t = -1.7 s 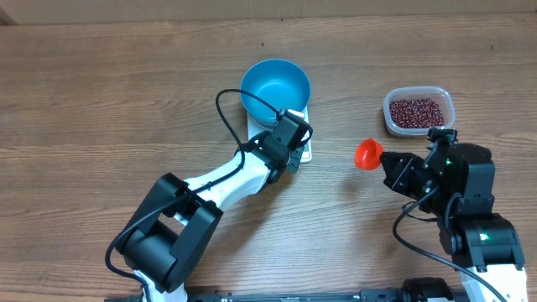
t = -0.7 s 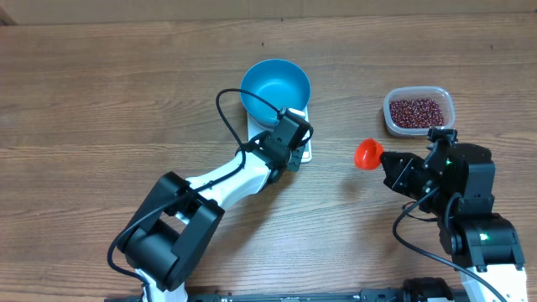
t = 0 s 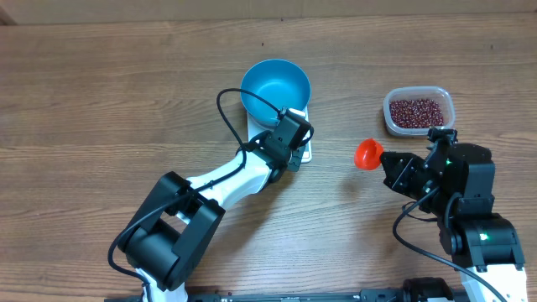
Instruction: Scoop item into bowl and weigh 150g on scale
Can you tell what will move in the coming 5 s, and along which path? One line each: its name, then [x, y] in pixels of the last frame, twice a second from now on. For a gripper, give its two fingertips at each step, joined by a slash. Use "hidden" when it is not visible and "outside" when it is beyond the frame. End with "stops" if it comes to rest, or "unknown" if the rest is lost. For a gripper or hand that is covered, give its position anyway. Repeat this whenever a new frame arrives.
orange measuring scoop: [373, 155] [373, 155] [373, 155] [373, 155] [373, 156] [373, 156] [373, 156] [373, 156] [373, 157] [375, 157] [405, 137]
robot's left gripper: [285, 145]/[285, 145] [285, 146]/[285, 146] [278, 157]/[278, 157] [246, 151]/[286, 167] [225, 148]/[271, 166] [221, 151]/[267, 168] [226, 149]/[271, 166] [229, 142]/[275, 158] stops
robot's right gripper: [383, 157]/[383, 157] [383, 157]/[383, 157] [383, 157]/[383, 157] [383, 157]/[383, 157] [383, 157]/[383, 157] [383, 158]/[383, 158] [383, 158]/[383, 158] [383, 158]/[383, 158] [383, 158]/[383, 158] [383, 161]/[383, 161] [398, 139]/[398, 139]

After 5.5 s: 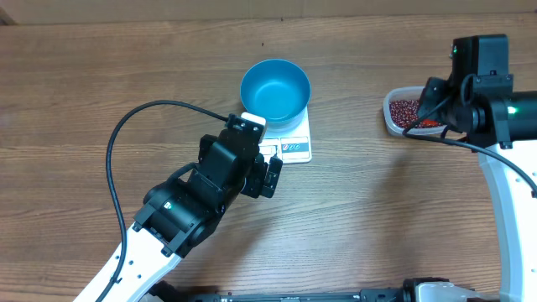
orange measuring scoop: [433, 118] hidden [451, 104] [437, 110] [439, 112] [437, 114] [433, 115] [430, 115] [426, 116] [424, 116] [421, 115]
robot's right gripper: [438, 101]/[438, 101] [455, 80]/[455, 80] [451, 88]/[451, 88] [435, 100]/[435, 100] [444, 100]/[444, 100] [439, 105]/[439, 105] [430, 109]/[430, 109] [424, 112]/[424, 112] [422, 113]/[422, 113] stops

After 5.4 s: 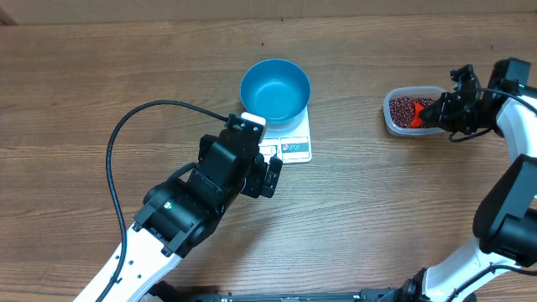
orange measuring scoop: [420, 115] [415, 115] [416, 114] [425, 112] [423, 111] [420, 109] [418, 105] [393, 100] [361, 101] [329, 103] [323, 99]
robot's right gripper: [421, 116]/[421, 116] [420, 121]/[420, 121] [423, 121]/[423, 121] [438, 120]/[438, 120] [436, 119]/[436, 119] [434, 118]/[434, 118] [433, 115]/[433, 115] [412, 110]/[412, 110] [368, 110]/[368, 110] [344, 111]/[344, 111] [343, 108]/[343, 108]

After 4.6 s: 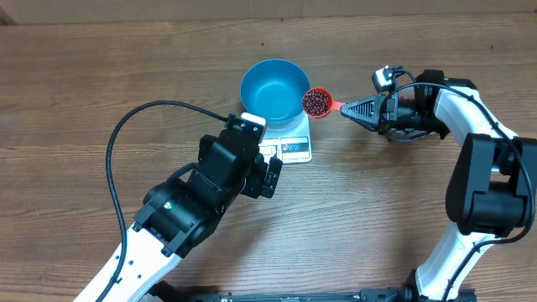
orange measuring scoop: [322, 103] [323, 98] [324, 90] [314, 83] [293, 82] [288, 84] [285, 85] [284, 79] [286, 75] [315, 56] [367, 44]
robot's right gripper: [343, 111]/[343, 111] [343, 106]/[343, 106] [343, 99]/[343, 99] [336, 89]/[336, 89] [308, 88]/[308, 88] [308, 88]/[308, 88] [303, 92]/[303, 92] [303, 82]/[303, 82] [303, 91]/[303, 91] [330, 61]/[330, 61] [393, 68]/[393, 68]

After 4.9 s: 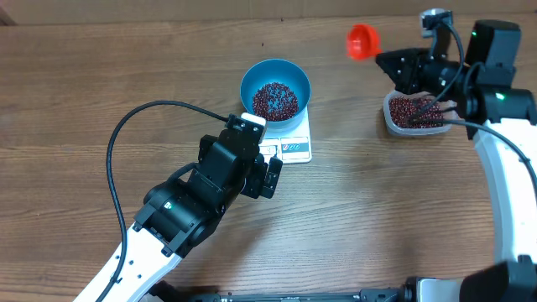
orange measuring scoop: [367, 44] hidden hidden hidden hidden hidden hidden [416, 113] [413, 115] stops
robot's right gripper: [381, 61]/[381, 61] [436, 95]/[436, 95] [423, 118]/[423, 118] [435, 119]/[435, 119] [429, 122]/[429, 122] [419, 123]/[419, 123] [416, 124]/[416, 124] [411, 123]/[411, 123] stops

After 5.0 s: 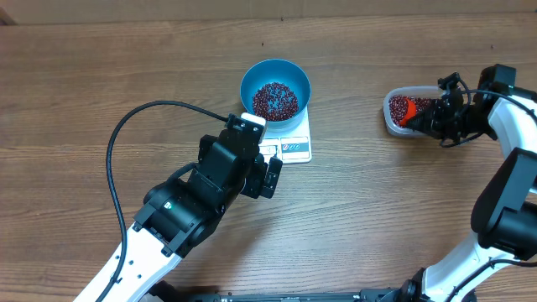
orange measuring scoop: [410, 112] [415, 111] [420, 109] [425, 108] [423, 99] [397, 93] [343, 97] [313, 98] [312, 96] [306, 92] [300, 89]
robot's right gripper: [409, 124]/[409, 124] [421, 121]/[421, 121] [421, 123]/[421, 123] [434, 121]/[434, 121] [432, 114]/[432, 114] [408, 110]/[408, 110] [356, 113]/[356, 113] [331, 115]/[331, 115] [330, 113]/[330, 113] [330, 107]/[330, 107] [317, 104]/[317, 104]

